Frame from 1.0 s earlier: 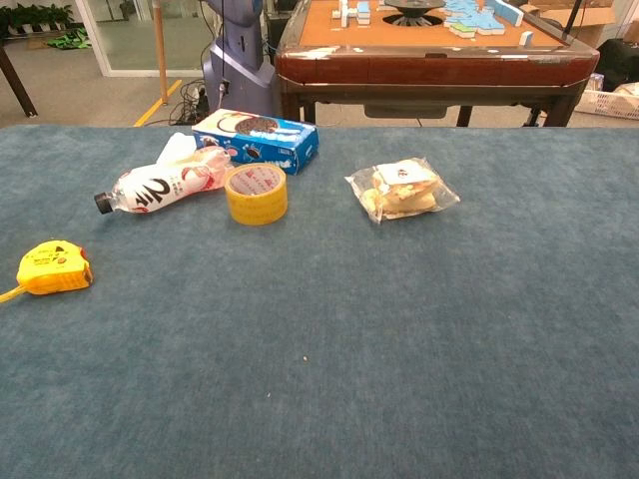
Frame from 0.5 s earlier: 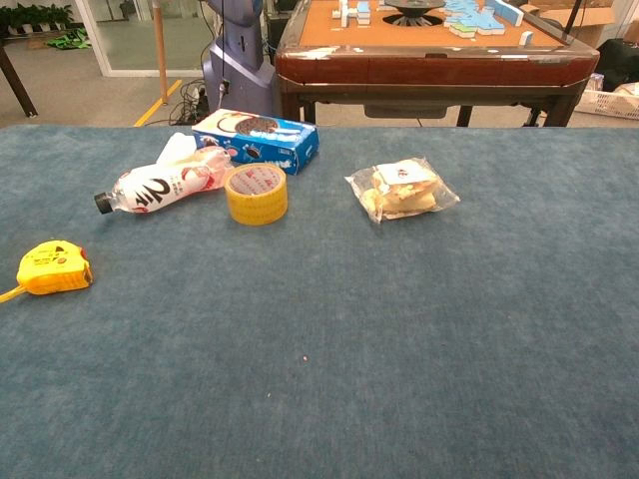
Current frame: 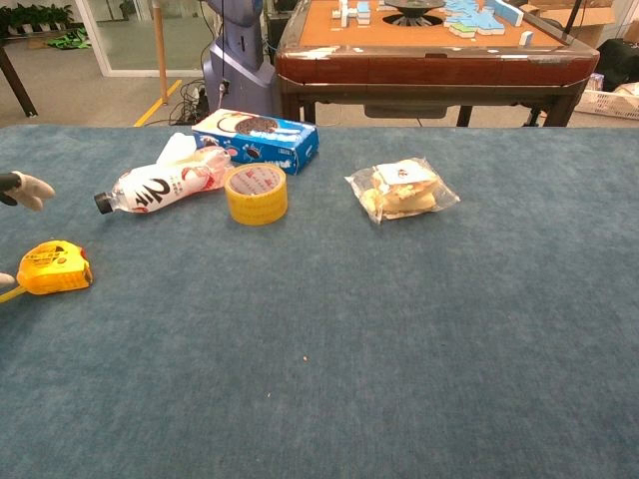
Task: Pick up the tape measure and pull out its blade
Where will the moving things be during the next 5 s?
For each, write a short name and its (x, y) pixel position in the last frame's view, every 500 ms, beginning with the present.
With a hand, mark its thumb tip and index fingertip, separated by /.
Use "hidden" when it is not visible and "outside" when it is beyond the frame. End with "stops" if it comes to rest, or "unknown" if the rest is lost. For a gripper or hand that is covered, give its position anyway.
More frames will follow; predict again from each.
yellow tape measure: (54, 267) (54, 267) (54, 267) (58, 266) (79, 245) (136, 201) (174, 160) (187, 144) (203, 141) (212, 133) (211, 133)
left robot hand: (14, 280)/(53, 194) (38, 288)/(73, 218) (45, 293)/(73, 235) (53, 293)/(73, 242) (78, 271)/(92, 223) (133, 227)/(145, 178) (174, 185)/(179, 136) (187, 168)/(186, 120) (203, 166)/(202, 116) (214, 157)/(213, 107) (210, 158)/(209, 108)
right robot hand: outside outside outside outside outside (587, 131)/(557, 18) (385, 137)/(367, 31) (294, 127)/(289, 33) (254, 126)/(252, 37) (238, 129)/(236, 43) (235, 118)/(236, 41)

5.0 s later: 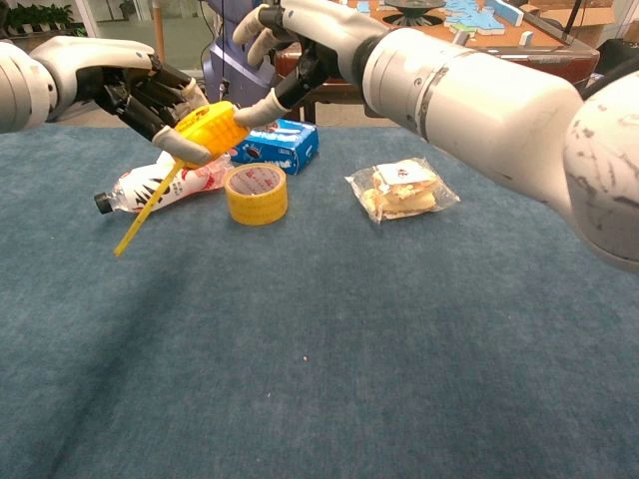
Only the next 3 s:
yellow tape measure: (211, 133) (208, 131) (204, 132) (199, 136) (179, 155) (143, 176) (108, 195)
left robot hand: (210, 158)/(209, 108) (208, 156)/(206, 106) (203, 157)/(201, 108) (199, 161)/(198, 112) (178, 178)/(182, 130) (141, 199)/(146, 151) (105, 218)/(114, 170)
right robot hand: (235, 118)/(236, 41) (241, 103)/(248, 74) (248, 94)/(257, 82) (260, 80)/(269, 76) (293, 57)/(303, 53) (381, 3)/(390, 0) outside

